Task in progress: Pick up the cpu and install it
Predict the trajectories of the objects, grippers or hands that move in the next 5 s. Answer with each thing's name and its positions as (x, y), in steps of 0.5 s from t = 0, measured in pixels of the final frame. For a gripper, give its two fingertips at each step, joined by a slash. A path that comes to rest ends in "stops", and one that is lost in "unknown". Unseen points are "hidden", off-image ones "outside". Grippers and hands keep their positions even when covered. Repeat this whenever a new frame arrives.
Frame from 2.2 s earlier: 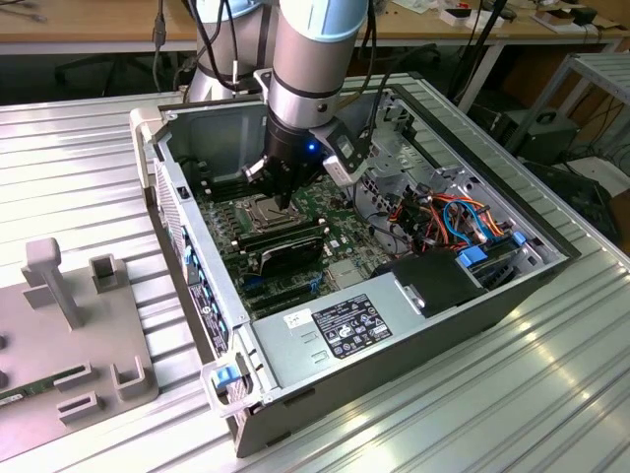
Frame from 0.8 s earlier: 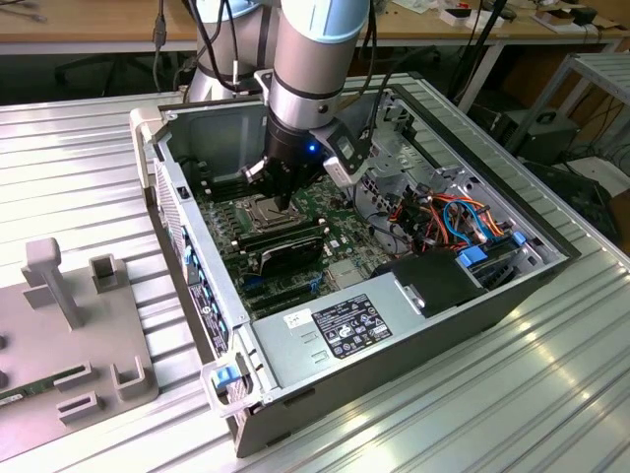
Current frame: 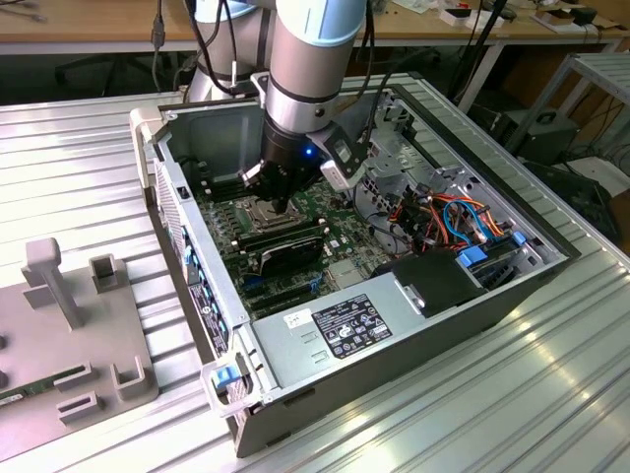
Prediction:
gripper: (280, 213)/(280, 213) (280, 213)/(279, 213) (280, 214)/(279, 214) (278, 215)/(278, 215) (277, 215)/(277, 215) (277, 215)/(276, 216) (274, 217)/(274, 217) (271, 219)/(270, 219) (269, 221)/(269, 221) (269, 220)/(269, 220) (270, 214)/(270, 214)

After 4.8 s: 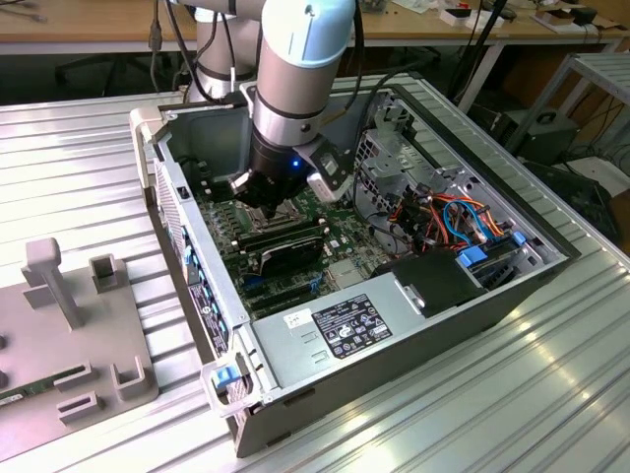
gripper: (270, 217)/(269, 217) (271, 210)/(270, 210) (272, 202)/(272, 202) (273, 197)/(273, 197) stops

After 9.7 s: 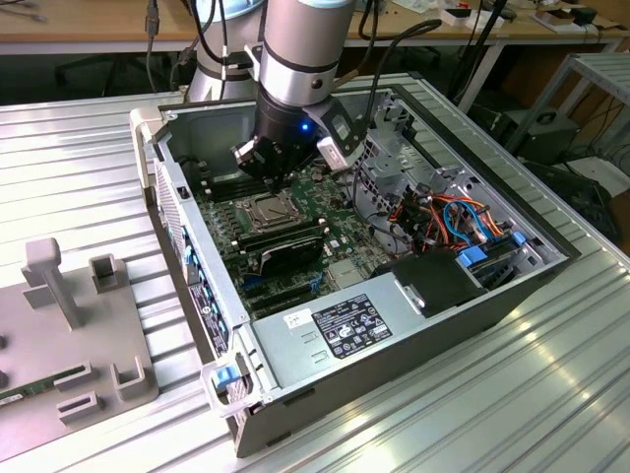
gripper: (275, 195)/(274, 195) (275, 196)/(274, 196) (274, 197)/(274, 197) (274, 197)/(274, 197) (274, 197)/(274, 197) (275, 198)/(274, 198) (276, 200)/(275, 201) (275, 205)/(275, 205) (276, 208)/(275, 208) (275, 212)/(275, 212) (274, 216)/(274, 216)

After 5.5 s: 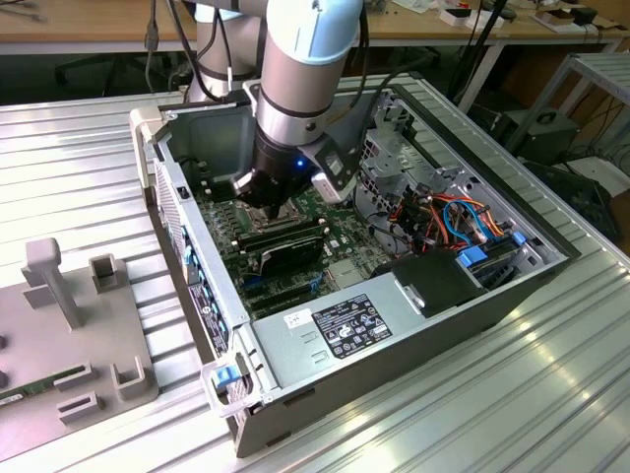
gripper: (272, 219)/(272, 219) (270, 222)/(269, 222) (269, 222)/(269, 222) (268, 226)/(268, 226) (267, 229)/(267, 229) (266, 230)/(266, 230) stops

